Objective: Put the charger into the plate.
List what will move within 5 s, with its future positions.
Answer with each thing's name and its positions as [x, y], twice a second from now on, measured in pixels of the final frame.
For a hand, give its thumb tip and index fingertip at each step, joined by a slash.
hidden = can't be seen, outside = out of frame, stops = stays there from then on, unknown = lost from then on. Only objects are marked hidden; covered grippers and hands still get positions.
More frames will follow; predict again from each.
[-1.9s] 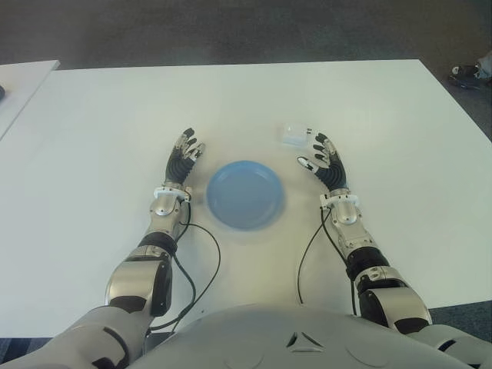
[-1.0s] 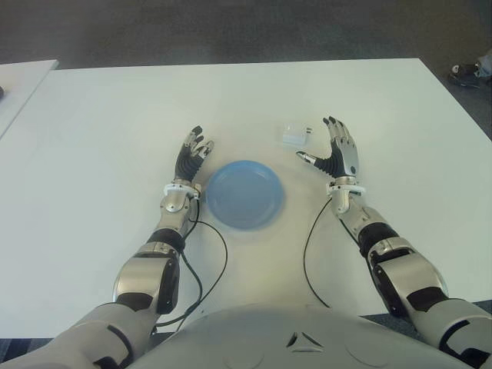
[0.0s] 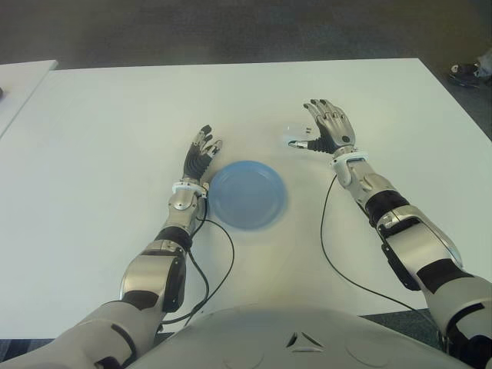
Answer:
white charger: [296, 135] [296, 135] [296, 137] [296, 137] [296, 135] [299, 133] [312, 137] [328, 143] [337, 152] [329, 164] [324, 171]
right robot hand: [288, 144]/[304, 105] [284, 147]/[294, 111] [279, 155]/[283, 120] [278, 155]/[282, 121] [277, 152]/[284, 119] [280, 149]/[288, 118] [295, 151]/[303, 121] [313, 162]/[318, 128] [325, 176]/[327, 138] [324, 193]/[321, 151] [319, 202]/[314, 158]

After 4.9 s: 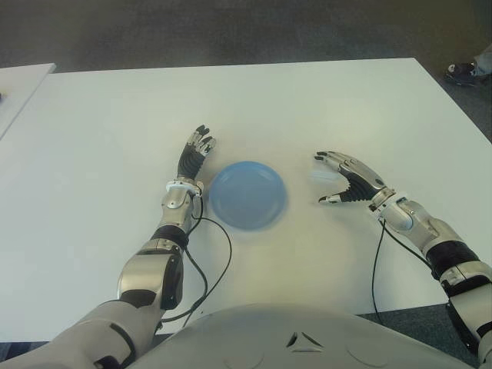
right robot hand: [319, 201]/[314, 157] [318, 206]/[312, 161] [317, 210]/[312, 164] [321, 200]/[325, 151] [322, 188]/[332, 134] [323, 176]/[339, 117] [318, 173]/[328, 120] [313, 182]/[314, 145] [315, 189]/[316, 158] [317, 193]/[318, 163] [317, 193]/[318, 164]

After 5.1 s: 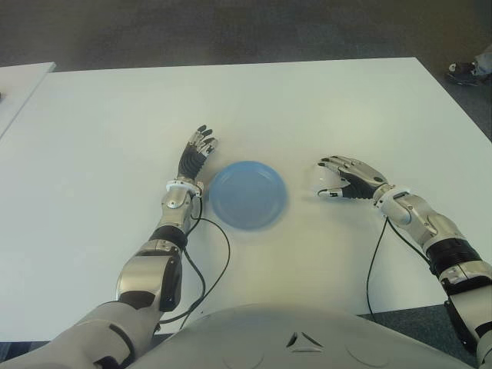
right robot hand: [317, 193]/[318, 164] [317, 193]/[318, 164] [317, 194]/[319, 164] [317, 198]/[319, 165] [319, 200]/[320, 167] [321, 201]/[321, 168] [322, 203]/[322, 169] [323, 205]/[323, 170] [323, 205]/[330, 172] stops

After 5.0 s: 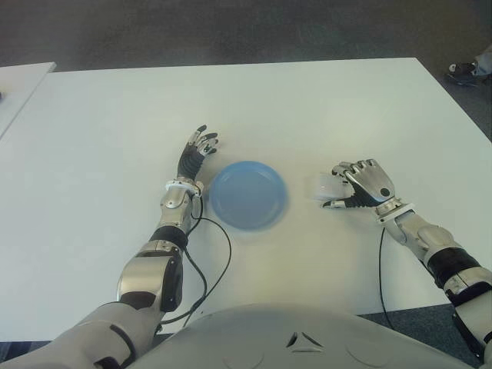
white charger: [331, 187] [331, 187] [331, 187] [330, 171] stops
right robot hand: [323, 205]/[333, 173] [323, 204]/[332, 173] [327, 203]/[333, 172] [337, 169]/[344, 136] [328, 159]/[338, 122] [327, 152]/[337, 115] [324, 156]/[332, 121] [325, 166]/[329, 127] [325, 168]/[332, 134] [325, 171]/[334, 140] [323, 174]/[334, 144]

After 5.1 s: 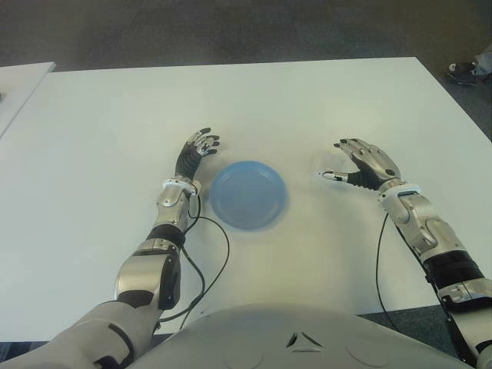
white charger: [331, 168] [331, 168] [329, 166] [327, 162] [324, 158] stops
right robot hand: [322, 175]/[334, 145] [314, 183]/[327, 154] [312, 182]/[326, 151] [307, 179]/[322, 147] [304, 176]/[319, 144] [302, 177]/[316, 145] [300, 178]/[313, 146] [300, 180]/[311, 146] [300, 186]/[310, 150] [301, 191]/[309, 155] [302, 190]/[311, 152]

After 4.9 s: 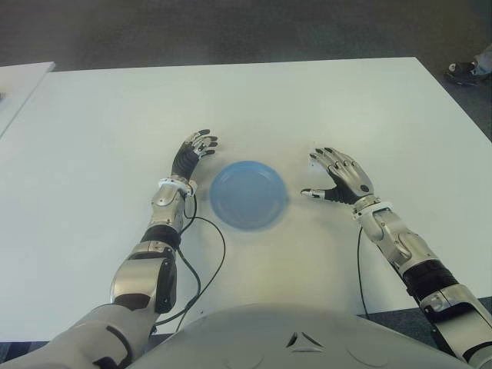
right robot hand: [301, 192]/[310, 155] [306, 181]/[316, 144] [307, 176]/[317, 139] [309, 171]/[317, 135] [309, 169]/[317, 134] [308, 172]/[315, 138] [307, 174]/[314, 141] stops

